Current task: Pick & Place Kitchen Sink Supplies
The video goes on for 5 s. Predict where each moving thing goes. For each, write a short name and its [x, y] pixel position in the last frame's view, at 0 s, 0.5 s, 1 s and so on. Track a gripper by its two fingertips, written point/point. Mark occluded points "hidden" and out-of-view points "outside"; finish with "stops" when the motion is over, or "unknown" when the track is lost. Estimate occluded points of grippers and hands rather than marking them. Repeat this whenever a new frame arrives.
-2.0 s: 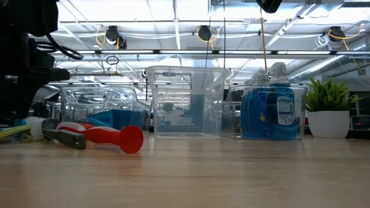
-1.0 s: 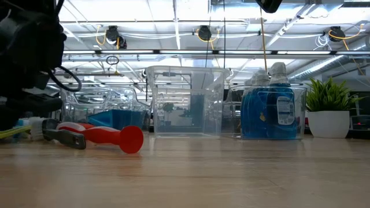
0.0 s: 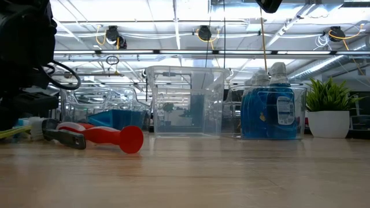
blue dish brush: [15, 127] [15, 126] [16, 126] [15, 122] [11, 113] [16, 64] hidden hidden hidden hidden [190, 44]
robot's left gripper: outside outside outside outside outside outside [41, 7]/[42, 6] outside outside outside [192, 14]/[192, 14]

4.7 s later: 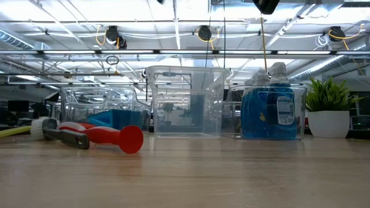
blue dish brush: hidden [190, 44] [191, 77] [186, 90] [185, 121] [184, 129] stops
robot's left gripper: outside [194, 41]/[195, 41] [196, 74]/[197, 74] [189, 89]/[190, 88] [191, 88]/[198, 86] [190, 51]/[203, 44] [152, 3]/outside [74, 21]/outside [22, 47]/[37, 42] outside/[17, 94] outside/[11, 124]

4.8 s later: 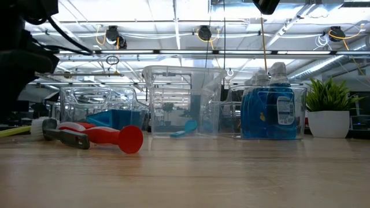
yellow dish brush: [13, 131] [13, 131] [12, 127] [12, 123] [11, 120] [31, 82] [51, 44] [67, 14] hidden hidden hidden
robot's left gripper: outside/[2, 120] [3, 126]/[23, 126] outside/[15, 148] outside outside outside [49, 41]/[54, 39] [92, 5]/[94, 1] outside outside outside

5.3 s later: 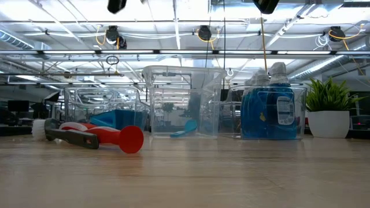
yellow dish brush: hidden [177, 32] [186, 72] [184, 78] [182, 97] [180, 127] stops
robot's left gripper: outside [181, 35]/[183, 33] [189, 75]/[192, 73] [185, 85]/[188, 83] [184, 87]/[190, 84] [190, 69]/[200, 61] [181, 22]/[188, 10] [122, 25]/[131, 14] [41, 55]/[59, 53] [47, 65]/[65, 62] [44, 72]/[66, 66]
robot's right gripper: outside outside outside outside outside outside outside outside outside outside/[250, 3] outside/[275, 6]

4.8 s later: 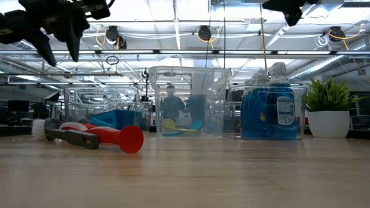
red and white brush: [102, 136] [102, 136] [102, 136] [102, 136] [102, 136] [102, 136] [106, 136] [115, 137] [125, 138] [129, 138] [129, 138]
robot's left gripper: [57, 69]/[76, 64] [47, 72]/[69, 65] [52, 90]/[74, 83] [37, 116]/[71, 113] [42, 134]/[72, 131] [37, 153]/[67, 151] [40, 149]/[43, 149] [26, 94]/[29, 94] outside outside outside
robot's right gripper: outside/[263, 6] outside/[291, 12] outside/[302, 11] outside/[301, 11] outside/[301, 5] stops

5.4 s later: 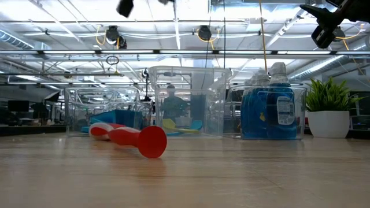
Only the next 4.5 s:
black dish brush: [165, 1] [181, 25] [189, 46] [192, 77] [193, 99] [194, 122] [188, 127] stops
robot's left gripper: outside [182, 31]/[183, 30] [190, 54]/[191, 54] [191, 84]/[192, 84] [191, 93]/[193, 93] [190, 98]/[195, 96] [204, 79]/[208, 77] [187, 50]/[193, 48] [157, 29]/[165, 27] [123, 53]/[132, 53]

